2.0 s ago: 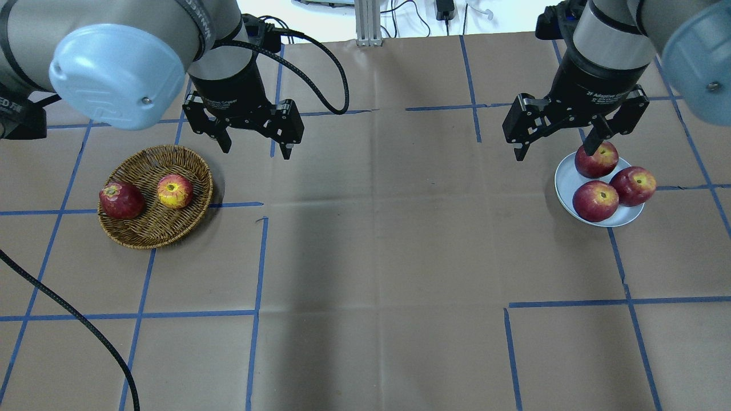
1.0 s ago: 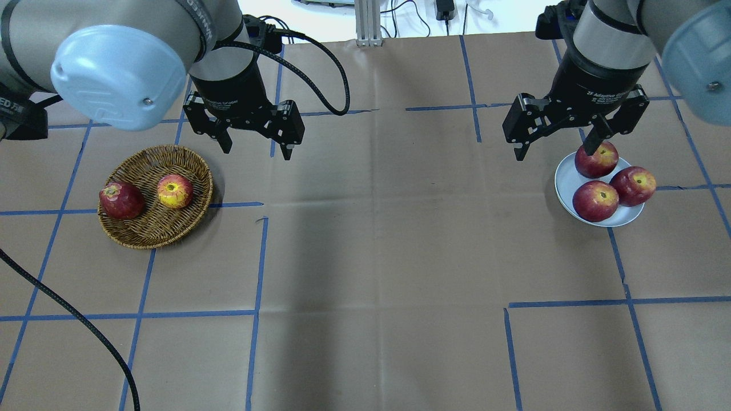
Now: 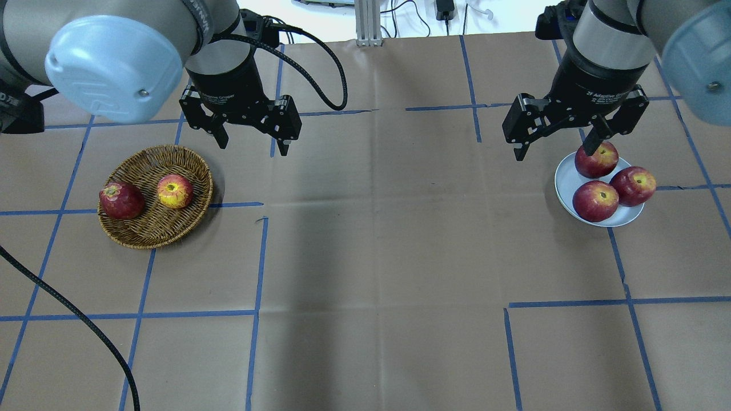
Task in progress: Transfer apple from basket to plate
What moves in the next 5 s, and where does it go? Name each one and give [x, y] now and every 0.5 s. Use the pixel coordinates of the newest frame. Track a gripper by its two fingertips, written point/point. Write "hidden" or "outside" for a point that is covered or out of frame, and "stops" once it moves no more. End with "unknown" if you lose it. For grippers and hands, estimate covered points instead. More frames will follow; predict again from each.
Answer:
yellow-red apple: [174, 191] [174, 191] [174, 191] [174, 191] [174, 191] [174, 191] [174, 191] [174, 191] [173, 179] [206, 167] [292, 173]
robot's left gripper: [228, 145]/[284, 151] [218, 148]/[273, 153] [195, 158]/[246, 163] [152, 164]/[193, 176] [153, 172]/[189, 184] [161, 182]/[195, 194] [167, 191]/[200, 202] [170, 191]/[198, 201] [170, 181]/[190, 188] [193, 164]/[215, 170] [286, 174]/[309, 177]

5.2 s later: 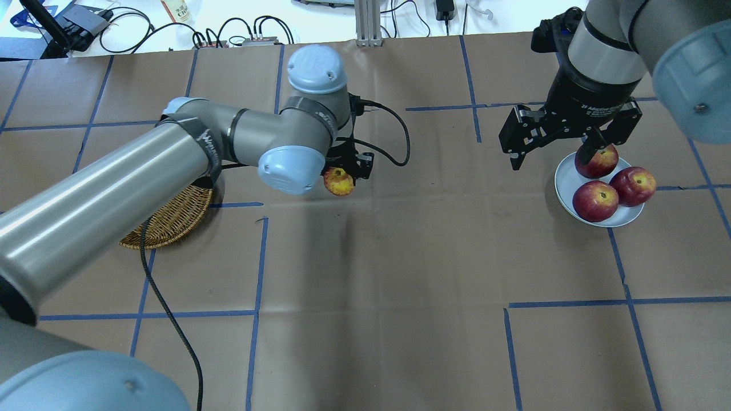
yellow-red apple: [338, 179] [361, 183] [377, 187] stops
robot's left gripper: [328, 178]/[351, 181] [364, 184]/[387, 188] [366, 187]/[388, 191] [358, 183]/[395, 189] [344, 159]/[387, 165] [270, 131]/[322, 138] [206, 132]/[264, 135] [183, 137]/[240, 137] [186, 144]/[243, 144] stops
robot's right gripper: [517, 164]/[579, 160] [516, 165]/[579, 161] [516, 165]/[579, 161] [516, 165]/[578, 161] [516, 165]/[579, 161] [516, 163]/[578, 159] [512, 153]/[574, 150] [450, 143]/[508, 141] [372, 153]/[422, 152] [350, 173]/[394, 173] [354, 177]/[395, 175]

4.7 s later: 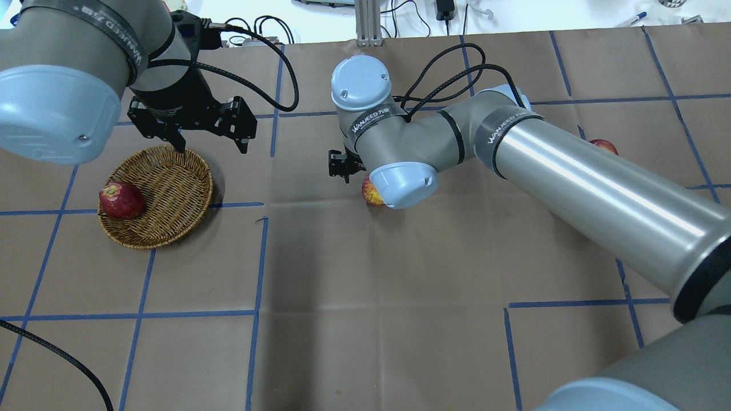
yellow-red apple: [377, 187] [377, 187] [377, 187] [381, 174] [388, 160] [498, 125] [616, 132] [623, 155] [626, 169] [622, 168] [619, 167]
robot's right gripper: [351, 176]/[393, 175] [355, 178]/[395, 175] [358, 187]/[397, 183] [365, 189]/[392, 186] [378, 161]/[403, 159] [483, 125]/[511, 120] [594, 139]/[621, 132] [612, 167]/[636, 160] [608, 172]/[632, 165] [606, 174]/[631, 167] [611, 159]/[652, 147]

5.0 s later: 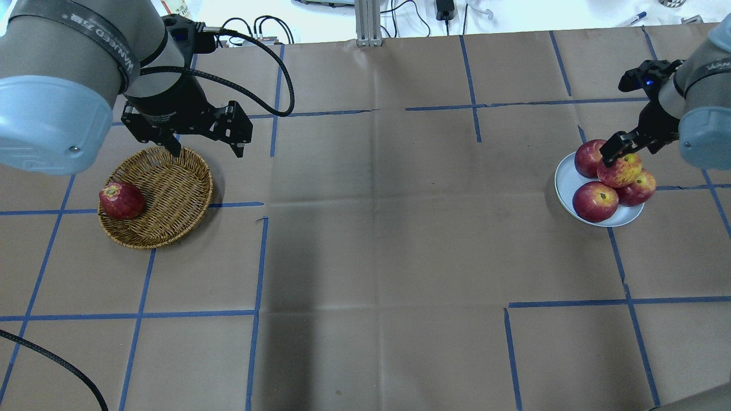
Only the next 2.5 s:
robot's right gripper: [610, 161]/[650, 150] [626, 130]/[673, 118] [588, 124]/[646, 115] [513, 147]/[577, 142] [502, 152]/[565, 146] [505, 148]/[569, 146]

